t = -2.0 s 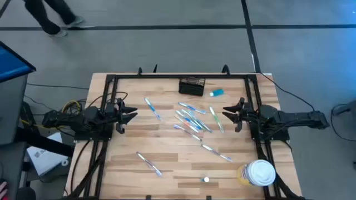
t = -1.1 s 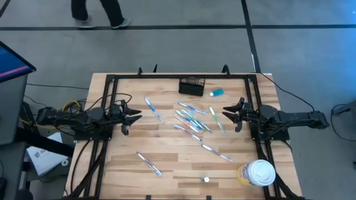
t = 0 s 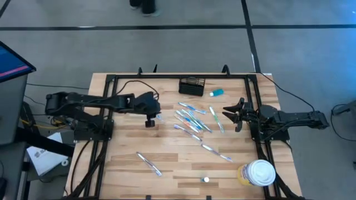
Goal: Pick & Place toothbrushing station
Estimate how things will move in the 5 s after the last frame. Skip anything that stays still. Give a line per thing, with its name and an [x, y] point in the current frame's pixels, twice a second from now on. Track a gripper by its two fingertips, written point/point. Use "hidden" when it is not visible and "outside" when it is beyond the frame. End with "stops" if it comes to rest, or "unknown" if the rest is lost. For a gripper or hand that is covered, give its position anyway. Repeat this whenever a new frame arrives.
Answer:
blue wrapped toothbrush: [153, 109] [153, 109] [153, 109] hidden hidden hidden [165, 101] [174, 83] [180, 70] [184, 66] [185, 69]
robot's left gripper: [160, 109]/[160, 112] [158, 108]/[157, 113] [158, 107]/[156, 115] [158, 110]/[156, 117] [157, 112]/[156, 115] [158, 112]/[158, 112] [170, 100]/[170, 100] [178, 82]/[178, 82] [183, 67]/[183, 67] [185, 63]/[185, 63] [186, 67]/[186, 67]

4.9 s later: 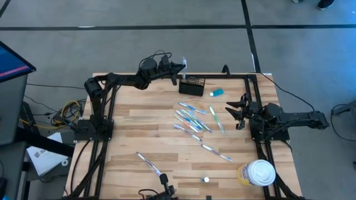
robot's left gripper: [186, 66]/[186, 66] [186, 70]/[186, 70] [186, 71]/[186, 71] [186, 71]/[186, 71] [186, 71]/[186, 71] [186, 71]/[186, 72] [185, 70]/[187, 73] [183, 68]/[185, 71] [185, 93]/[185, 96] [184, 119]/[183, 122] [178, 125]/[177, 129]

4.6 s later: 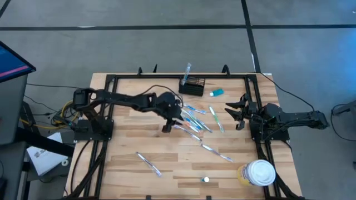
purple wrapped toothbrush: [187, 132] [187, 132] [187, 132] [187, 132] [187, 132] [188, 132] [187, 129] [186, 129] [186, 132] [183, 134] [180, 137]
robot's left gripper: [183, 122]/[182, 125] [178, 125]/[177, 129] [180, 125]/[180, 128] [182, 125]/[182, 129] [182, 127]/[181, 130] [181, 128]/[181, 130] [180, 127]/[180, 127] [179, 120]/[179, 120] [177, 125]/[177, 125] [172, 133]/[172, 133] [169, 133]/[169, 133]
robot's right gripper: [225, 108]/[226, 104] [225, 108]/[226, 104] [225, 108]/[226, 104] [225, 108]/[226, 104] [225, 108]/[226, 104] [225, 108]/[226, 104] [225, 108]/[226, 104] [218, 107]/[219, 105] [200, 115]/[200, 112] [182, 128]/[182, 125] [176, 138]/[175, 136]

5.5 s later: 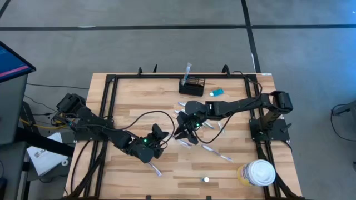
purple wrapped toothbrush: [177, 139] [176, 137] [176, 137] [176, 136] [176, 135] [176, 134] [176, 130] [178, 121] [183, 106] [190, 88] [196, 77]
robot's left gripper: [168, 133]/[168, 133] [167, 132]/[167, 132] [168, 132]/[167, 132] [168, 132]/[168, 132] [168, 132]/[168, 132] [168, 131]/[167, 132] [166, 127]/[166, 129] [160, 119]/[161, 122] stops
robot's right gripper: [176, 139]/[174, 135] [174, 139]/[172, 133] [172, 136]/[171, 131] [165, 136]/[165, 132] [167, 136]/[167, 134] [169, 136]/[169, 135] [169, 132]/[169, 132] [172, 122]/[172, 121] [177, 104]/[177, 103] [187, 84]/[187, 84] [194, 71]/[194, 71]

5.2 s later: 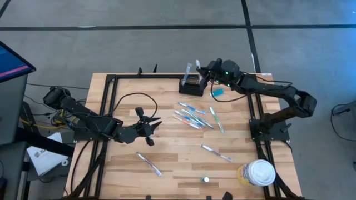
purple wrapped toothbrush: [199, 72] [205, 68] [207, 67] [204, 70] [201, 74] [200, 75] stops
robot's right gripper: [197, 68]/[197, 68] [204, 64]/[204, 64] [207, 63]/[207, 63] [201, 67]/[202, 67] [200, 70]/[200, 70] [199, 72]/[199, 72] [198, 73]/[199, 72] [198, 74]/[199, 72] [197, 75]/[201, 72] [202, 75]/[206, 72] [207, 87]/[210, 83]

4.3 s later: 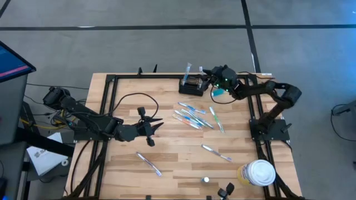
robot's right gripper: [198, 74]/[202, 70] [206, 81]/[209, 77] [208, 91]/[211, 88] [212, 93]/[214, 89] [215, 105]/[218, 101] [218, 119]/[220, 116] [220, 125]/[222, 122] [220, 129]/[223, 126] [220, 127]/[223, 125] [220, 129]/[223, 126] [215, 125]/[218, 122]

